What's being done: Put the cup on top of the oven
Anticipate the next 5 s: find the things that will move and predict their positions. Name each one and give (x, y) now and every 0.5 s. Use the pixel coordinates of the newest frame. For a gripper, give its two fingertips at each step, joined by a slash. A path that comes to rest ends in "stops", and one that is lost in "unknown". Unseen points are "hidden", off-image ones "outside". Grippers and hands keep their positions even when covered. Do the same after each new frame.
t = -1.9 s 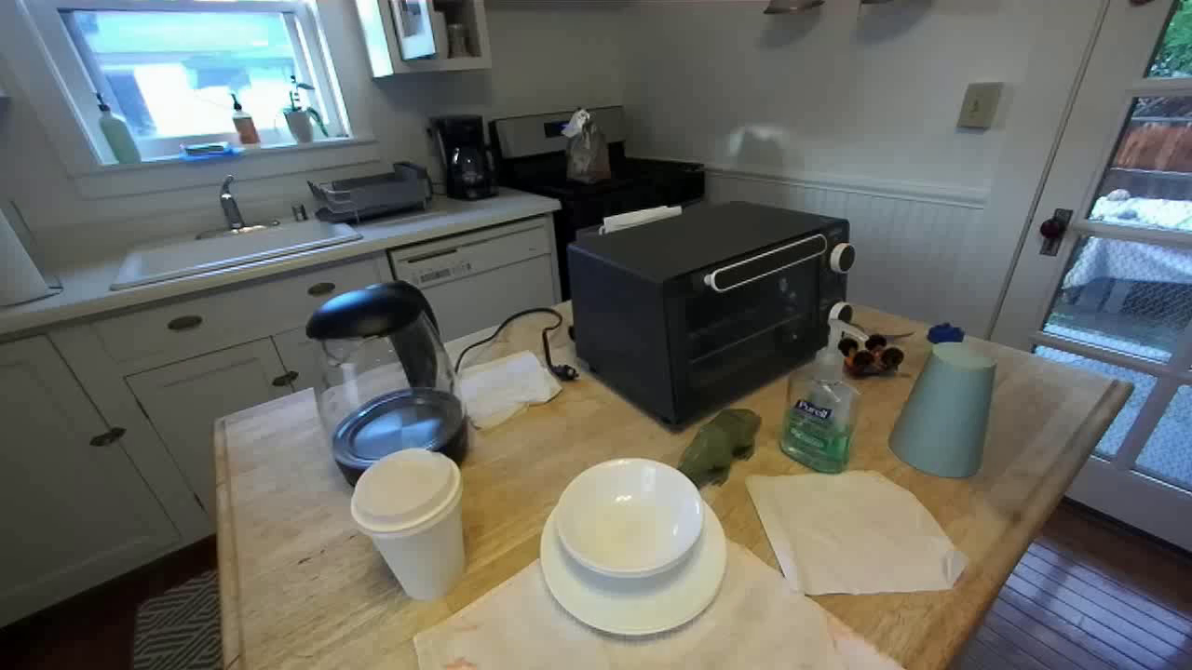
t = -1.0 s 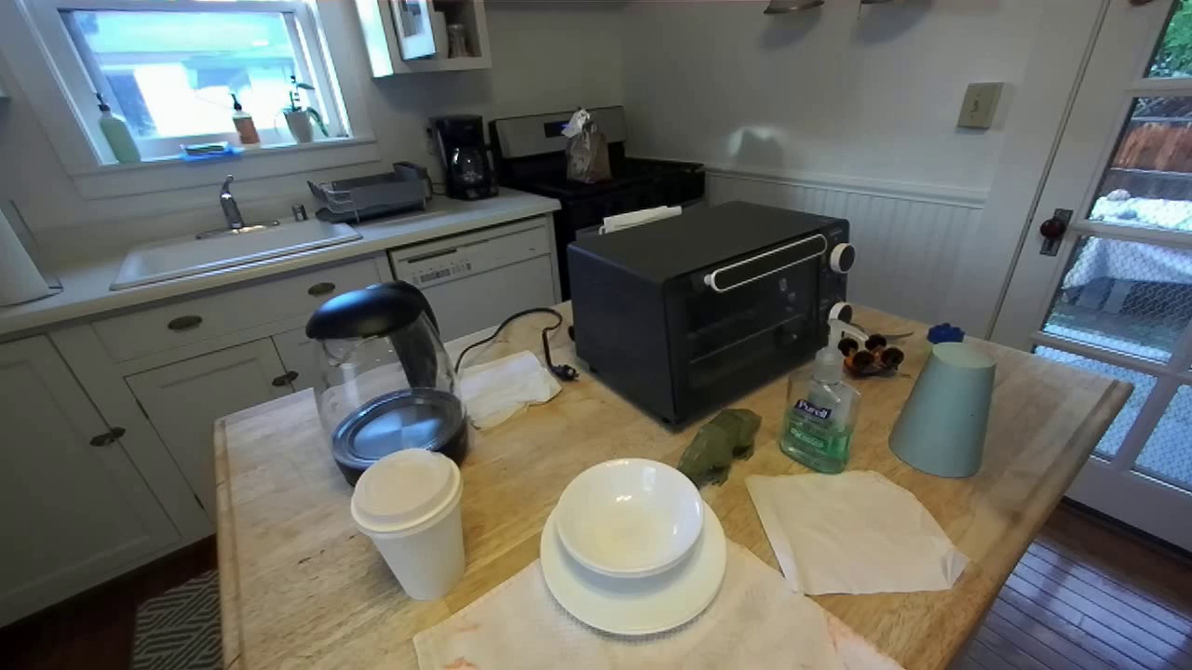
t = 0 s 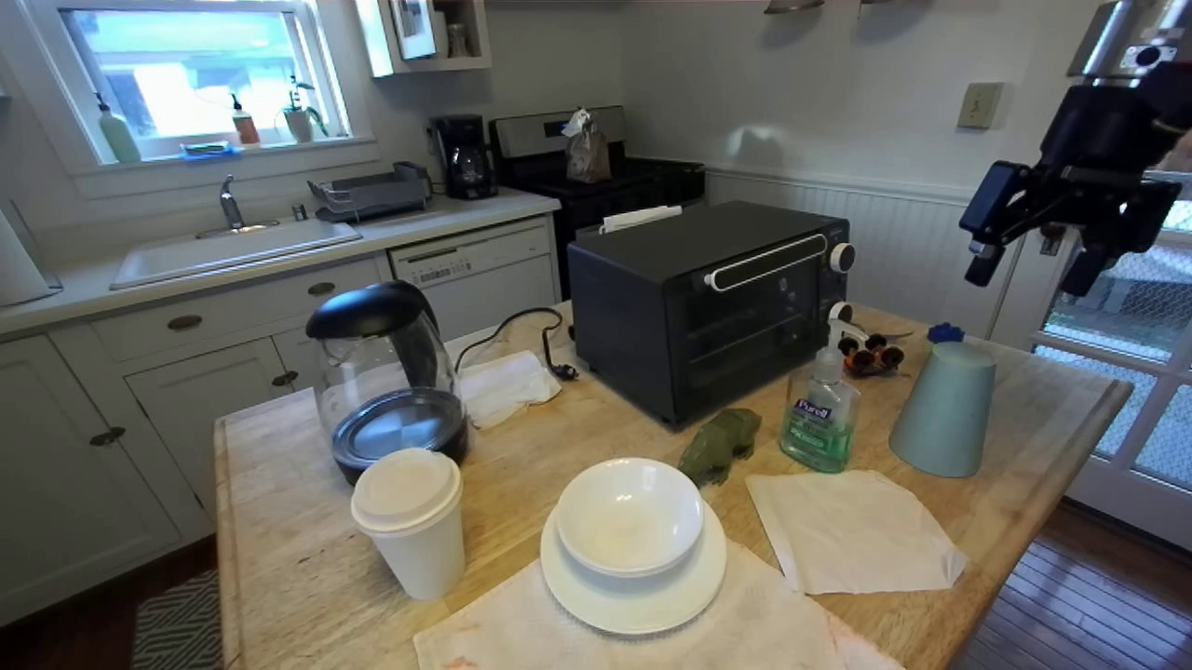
light blue plastic cup: (944, 411) (944, 411) (944, 411) (944, 411) (944, 411) (944, 411) (945, 413) (949, 416) (941, 396) (936, 365) (946, 359)
gripper: (1068, 293)/(977, 285) (1057, 307)/(963, 292) (1059, 314)/(964, 297) (1091, 355)/(985, 340) (1051, 368)/(951, 348) (1026, 386)/(928, 365) (1018, 403)/(920, 384) (1000, 406)/(924, 391) (990, 393)/(918, 379) (961, 346)/(901, 331) (986, 347)/(925, 330)

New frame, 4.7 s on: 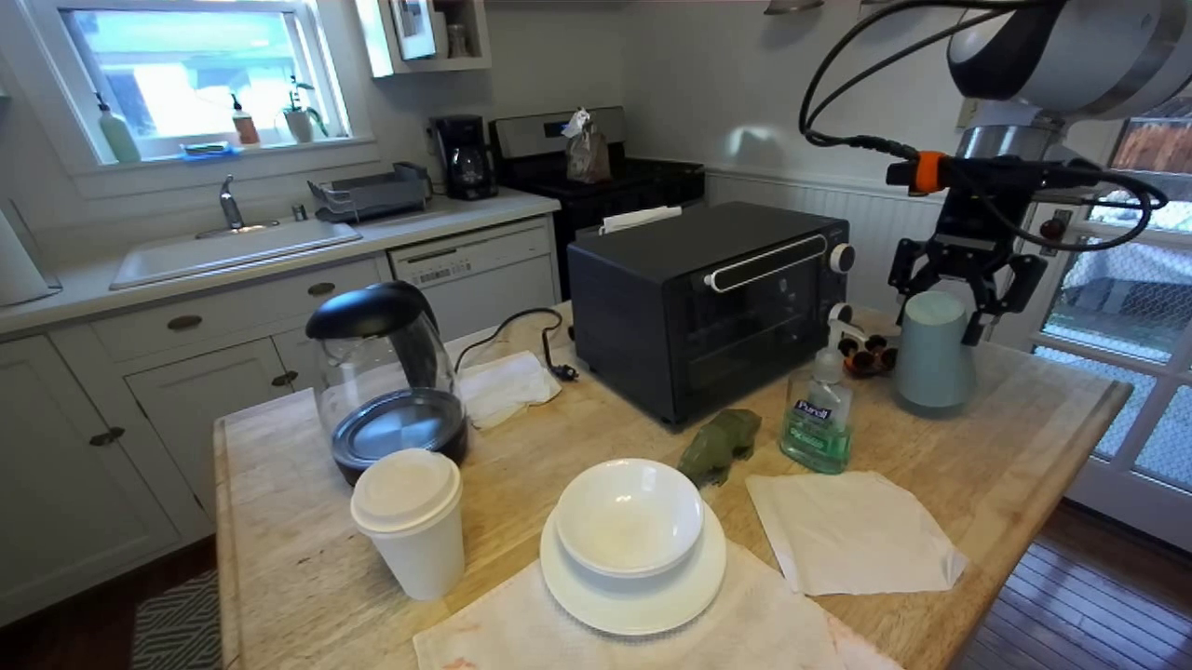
light blue plastic cup: (935, 356) (951, 361) (967, 366) (974, 363) (978, 369) (982, 383) (978, 390) (967, 389) (946, 384) (933, 381) (934, 381)
gripper: (966, 345)/(907, 329) (996, 348)/(933, 330) (1014, 368)/(945, 349) (1009, 373)/(940, 355) (1010, 381)/(941, 364) (1014, 399)/(944, 381) (1010, 407)/(941, 386) (1006, 394)/(922, 365) (1005, 356)/(926, 329) (1029, 342)/(952, 313) (1029, 350)/(953, 324)

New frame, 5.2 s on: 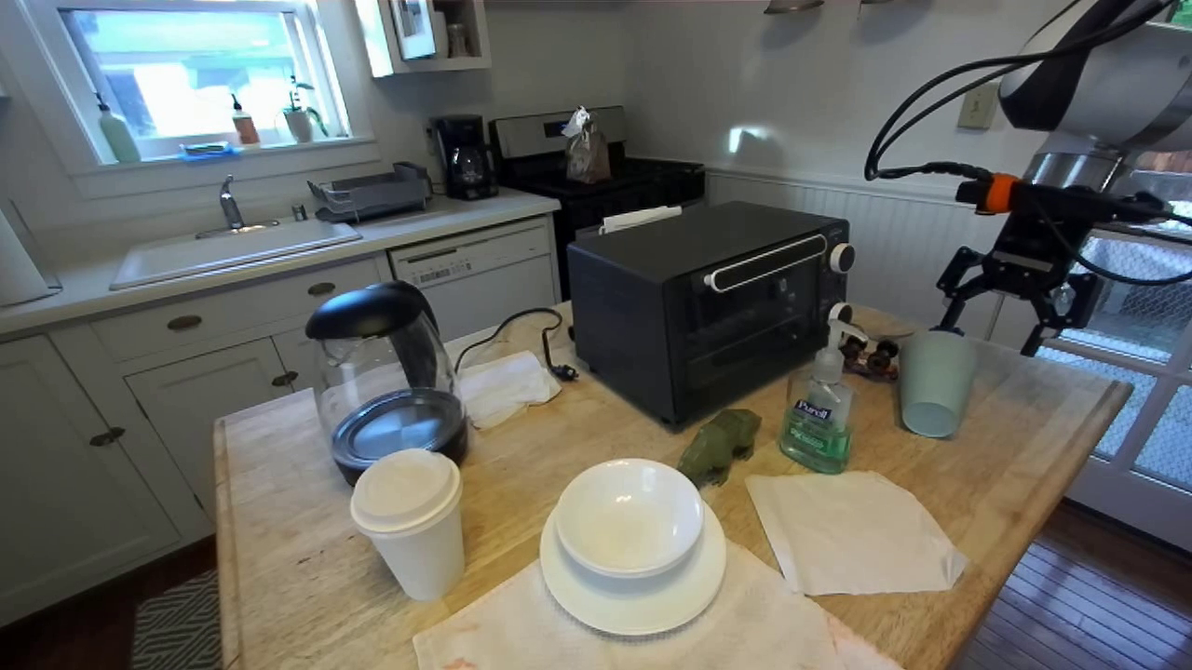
light blue plastic cup: (935, 381) (937, 383) (919, 373) (901, 362) (894, 348) (890, 315) (886, 283) (881, 243) (873, 182) (870, 174) (853, 158)
gripper: (1026, 355)/(951, 330) (1010, 374)/(940, 351) (977, 380)/(939, 368) (950, 366)/(945, 364) (943, 350)/(938, 348) (942, 300)/(936, 299) (942, 274)/(936, 273) (923, 227)/(917, 226) (914, 163)/(908, 162) (915, 160)/(910, 159) (888, 128)/(883, 127)

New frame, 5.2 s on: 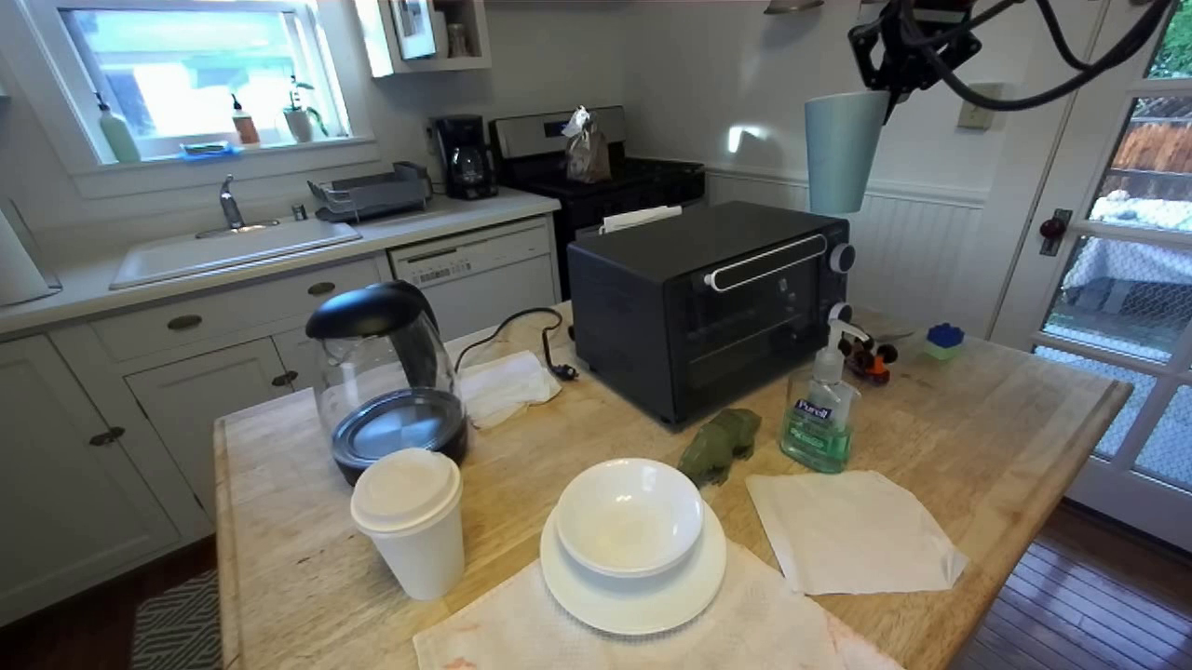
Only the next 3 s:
light blue plastic cup: (842, 149) (800, 161) (783, 172) (773, 179) stops
gripper: (876, 121)/(871, 121) (828, 130)/(823, 130) (803, 149)/(799, 149) (799, 150)/(795, 150) (814, 139)/(778, 137) (844, 82)/(779, 75) (896, 13)/(823, 7)

